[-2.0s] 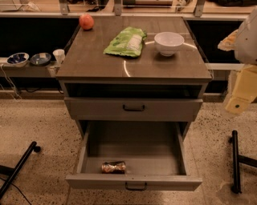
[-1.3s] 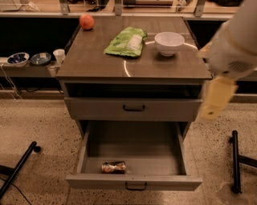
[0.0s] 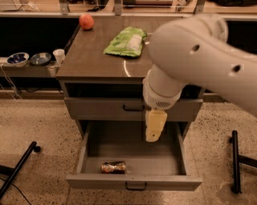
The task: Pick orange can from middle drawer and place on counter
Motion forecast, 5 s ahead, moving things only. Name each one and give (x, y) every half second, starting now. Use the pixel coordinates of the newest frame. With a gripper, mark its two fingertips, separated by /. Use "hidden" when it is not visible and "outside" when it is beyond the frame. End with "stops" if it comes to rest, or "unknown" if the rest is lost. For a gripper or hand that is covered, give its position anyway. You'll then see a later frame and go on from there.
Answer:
robot gripper with yellow fingers: (151, 140)/(144, 82) (141, 166)/(133, 114) (139, 170)/(132, 120) (136, 168)/(131, 120) (132, 169)/(128, 124) (127, 171)/(125, 129) (123, 171)/(123, 135) (124, 174)/(124, 132) (123, 171)/(123, 134) (122, 168)/(121, 140) (120, 169)/(119, 148)

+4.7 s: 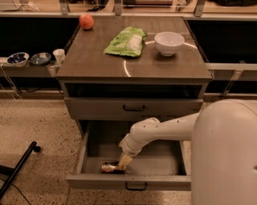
orange can: (114, 167) (113, 168) (113, 168) (113, 167) (111, 166) (96, 166) (91, 165) stops
grey drawer with black handle: (133, 155) (133, 155) (133, 156) (133, 156) (133, 157) (134, 160) stops
robot gripper with yellow fingers: (121, 167)/(120, 145) (120, 169)/(118, 149) (118, 171)/(116, 151) (116, 173)/(112, 153) (112, 176)/(108, 150) (114, 181)/(108, 148) (112, 182)/(103, 146) (107, 181)/(97, 145) (103, 182)/(98, 143) (101, 182)/(97, 143) (99, 183)/(98, 145)

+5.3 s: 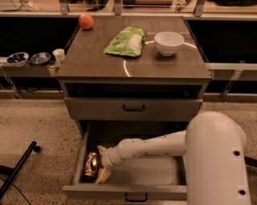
orange can: (91, 165) (91, 165) (91, 164) (90, 163) (91, 163) (95, 158) (91, 147) (95, 136) (97, 130) (105, 117) (126, 86)
robot gripper with yellow fingers: (98, 183)/(98, 147) (92, 182)/(94, 150) (89, 180)/(91, 150) (88, 178)/(88, 149) (90, 179)/(88, 147) (94, 176)/(92, 141) (90, 167)/(87, 129) (94, 156)/(91, 116) (95, 151)/(92, 109) (102, 139)/(101, 96) (119, 106)/(128, 65)

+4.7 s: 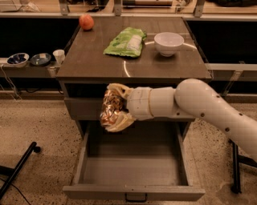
orange can: (112, 108) (134, 75) (142, 57) (143, 51) (140, 53) (139, 53) (140, 52) (141, 63) stops
robot gripper with yellow fingers: (108, 130)/(109, 86) (125, 95)/(137, 55) (130, 73)/(150, 42) (128, 62)/(152, 40) (125, 60)/(147, 42) (124, 60)/(147, 42) (124, 59)/(147, 42) (122, 63)/(157, 38) (128, 63)/(162, 35) (137, 63)/(169, 32) (146, 62)/(177, 29)

